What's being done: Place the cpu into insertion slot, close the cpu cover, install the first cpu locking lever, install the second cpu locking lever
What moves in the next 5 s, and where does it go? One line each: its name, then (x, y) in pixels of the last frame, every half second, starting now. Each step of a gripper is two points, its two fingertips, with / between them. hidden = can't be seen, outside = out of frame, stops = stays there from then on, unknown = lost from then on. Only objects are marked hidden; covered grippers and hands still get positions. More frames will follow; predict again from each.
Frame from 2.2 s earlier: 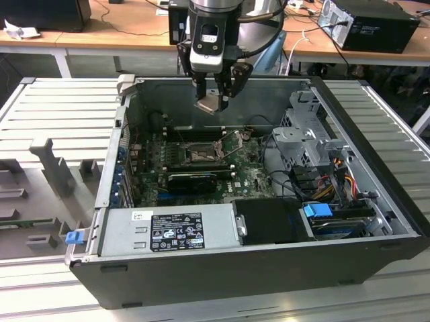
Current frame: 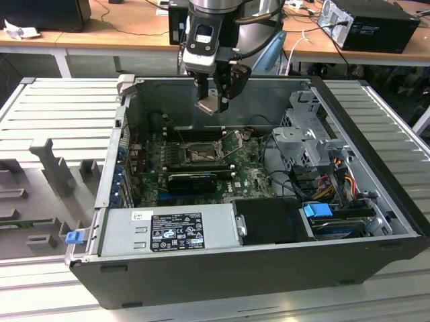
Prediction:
silver square CPU: (210, 105) (210, 105) (211, 106) (211, 107) (211, 109) (211, 112) (211, 114) (211, 115) stops
gripper: (221, 112)/(205, 101) (221, 113)/(206, 101) (220, 114)/(207, 102) (220, 115)/(207, 103) (220, 117)/(208, 104) (219, 121)/(209, 108) (218, 123)/(209, 110) stops

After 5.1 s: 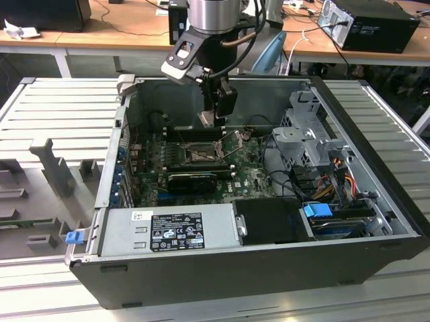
silver square CPU: (211, 118) (211, 118) (211, 119) (211, 120) (211, 121) (211, 123) (211, 124) (211, 125) stops
gripper: (218, 127)/(210, 113) (218, 127)/(210, 114) (218, 128)/(210, 114) (217, 129)/(211, 115) (217, 130)/(212, 116) (216, 132)/(212, 118) (216, 134)/(212, 120) stops

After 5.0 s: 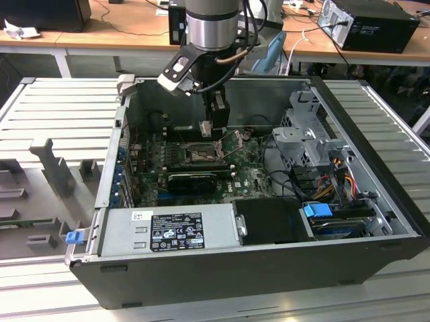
silver square CPU: (211, 128) (211, 129) (211, 130) (211, 130) (211, 131) (211, 132) (211, 133) (211, 134) stops
gripper: (216, 137)/(211, 123) (216, 138)/(211, 124) (216, 138)/(211, 124) (215, 139)/(211, 125) (215, 140)/(212, 126) (215, 142)/(212, 128) (215, 143)/(212, 129) (215, 144)/(212, 130) stops

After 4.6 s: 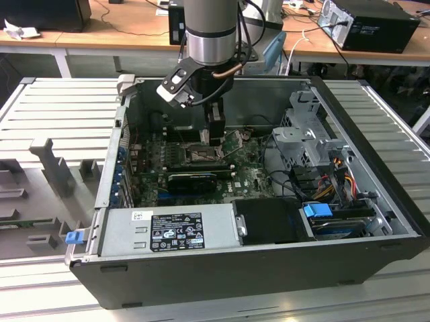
silver square CPU: (211, 136) (211, 137) (211, 138) (211, 139) (210, 141) (210, 142) (209, 144) (207, 146) (205, 147) (203, 149) (202, 150)
gripper: (214, 146)/(212, 132) (214, 147)/(212, 133) (214, 148)/(212, 134) (214, 149)/(212, 135) (214, 150)/(212, 136) (213, 152)/(212, 138) (213, 154)/(212, 140) (210, 155)/(208, 141) (207, 156)/(205, 142) (205, 157)/(203, 144) (204, 159)/(202, 145)

